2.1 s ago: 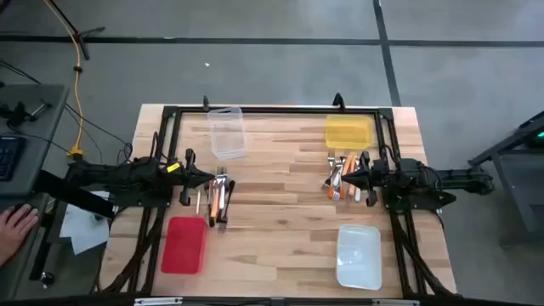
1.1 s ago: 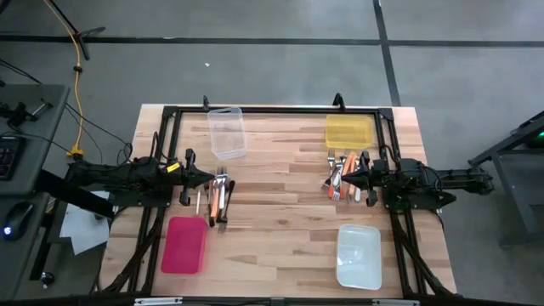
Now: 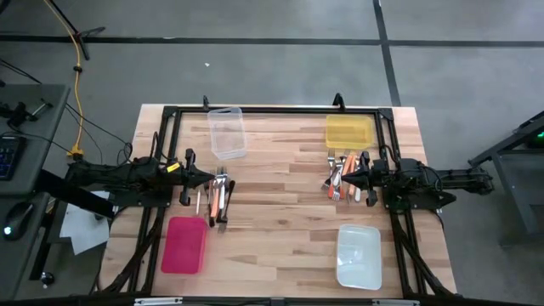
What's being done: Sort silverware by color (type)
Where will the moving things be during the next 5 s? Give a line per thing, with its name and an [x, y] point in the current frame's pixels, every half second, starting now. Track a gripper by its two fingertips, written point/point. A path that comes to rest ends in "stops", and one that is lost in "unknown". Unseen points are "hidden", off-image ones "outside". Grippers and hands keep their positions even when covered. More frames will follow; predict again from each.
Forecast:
robot's right gripper: [341, 178]/[341, 178] [341, 178]/[341, 178] [341, 178]/[341, 178] [341, 178]/[341, 178] [341, 178]/[341, 178] [341, 178]/[341, 178] [341, 178]/[341, 178] [355, 163]/[355, 163] [354, 163]/[354, 163] [351, 159]/[351, 159] [340, 145]/[340, 145]

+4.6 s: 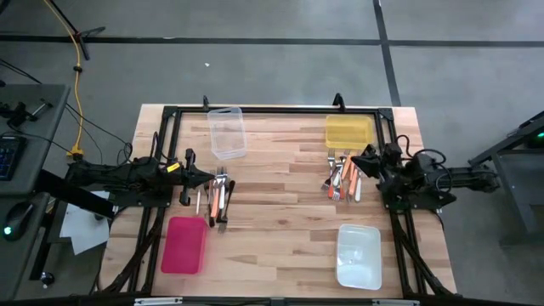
robot's left gripper: [214, 178]/[214, 178] [214, 178]/[214, 178] [214, 178]/[214, 178] [200, 164]/[200, 164] [187, 141]/[187, 141] [215, 145]/[215, 145] [221, 147]/[221, 147] [222, 145]/[222, 145] stops
robot's right gripper: [350, 157]/[350, 157] [339, 142]/[339, 142] [332, 142]/[332, 141] [329, 143]/[329, 143] [330, 142]/[330, 142] [330, 141]/[330, 141] [334, 145]/[334, 145] [354, 164]/[360, 162] [350, 171]/[361, 170] [348, 169]/[356, 167] [348, 168]/[354, 167]

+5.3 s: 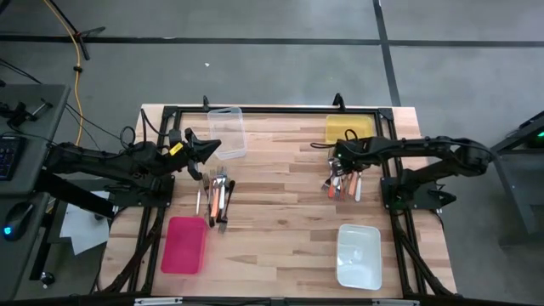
orange-handled fork: [351, 179] [351, 179] [351, 179] [347, 166] [326, 146] [303, 141] [291, 146] [286, 148] [273, 144] [251, 138] [232, 131]
orange-handled utensil: [354, 174] [354, 174] [361, 176] [368, 174] stops
white-handled utensil: [359, 179] [359, 179] [363, 181] [377, 181] stops
robot's left gripper: [221, 142]/[221, 142] [221, 142]/[221, 142] [221, 142]/[221, 142] [221, 142]/[221, 142] [222, 142]/[222, 142] [252, 141]/[254, 147] [283, 149]/[285, 158] [291, 151]/[292, 159] [287, 153]/[288, 153] [250, 138]/[250, 138] [239, 139]/[239, 139]
robot's right gripper: [348, 167]/[354, 166] [350, 168]/[357, 167] [350, 169]/[353, 169] [354, 162]/[355, 161] [321, 134]/[322, 133] [294, 139]/[294, 138] [285, 141]/[285, 140] [284, 142]/[283, 141] [285, 145]/[285, 141] [315, 137]/[318, 124] [319, 138]/[322, 125]

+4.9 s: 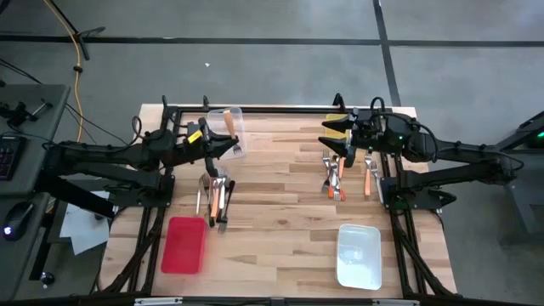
orange-handled fork: [233, 133] [229, 120] [227, 119] [230, 136] stops
robot's left gripper: [238, 138]/[238, 139] [228, 109]/[228, 109] [227, 126]/[227, 126] [227, 140]/[227, 140] [225, 140]/[229, 140] [220, 122]/[228, 123] [229, 124]/[231, 131] [234, 134]/[236, 141] [232, 130]/[235, 137] stops
robot's right gripper: [319, 138]/[322, 124] [319, 135]/[323, 123] [319, 135]/[323, 123] [319, 134]/[324, 123] [319, 135]/[324, 123] [319, 134]/[323, 122] [314, 135]/[317, 123] [310, 138]/[314, 126] [335, 163]/[346, 156] [341, 166]/[355, 166] [340, 163]/[352, 163]

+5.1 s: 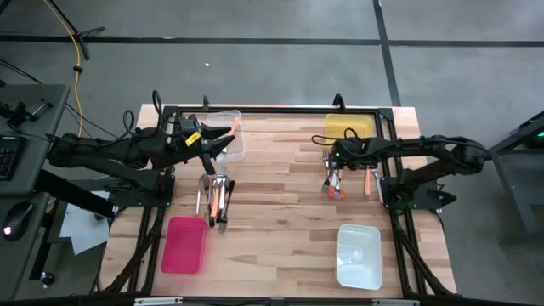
orange-handled fork: [340, 176] [340, 176] [346, 174] [347, 165] [346, 149] [333, 141] [310, 136] [295, 142] [291, 144] [284, 147] [281, 149]
orange-tipped spoon: [338, 180] [338, 180] [346, 180] [352, 180] [356, 180] stops
robot's left gripper: [231, 129]/[234, 135] [231, 129]/[234, 135] [231, 128]/[234, 134] [231, 127]/[234, 133] [231, 127]/[234, 133] [230, 126]/[234, 133] [243, 134]/[246, 140] [260, 144]/[262, 152] [266, 138]/[268, 147] [281, 147]/[283, 158] [286, 150]/[287, 156]
robot's right gripper: [341, 163]/[352, 164] [341, 166]/[352, 166] [347, 164]/[350, 164] [347, 155]/[349, 155] [348, 135]/[350, 135] [332, 126]/[334, 126] [307, 123]/[308, 121] [291, 132]/[292, 129] [283, 136]/[283, 133] [276, 137]/[276, 135] [276, 139]/[276, 136]

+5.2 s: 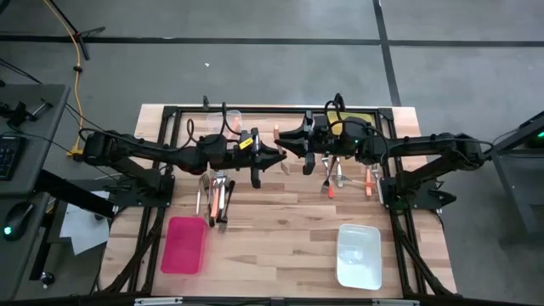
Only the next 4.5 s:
orange-handled fork: [281, 150] [273, 146] [242, 132] [229, 128] [225, 111] [226, 124] [227, 136] stops
robot's left gripper: [286, 153]/[287, 155] [280, 150]/[280, 151] [244, 135]/[244, 136] [236, 135]/[237, 136] [228, 112]/[228, 113] [226, 132]/[227, 132] [224, 143]/[225, 143] [222, 142]/[226, 144] [219, 128]/[227, 131] [220, 103]/[223, 109]
robot's right gripper: [276, 140]/[276, 137] [280, 147]/[281, 135] [309, 137]/[313, 124] [314, 135]/[318, 122] stops

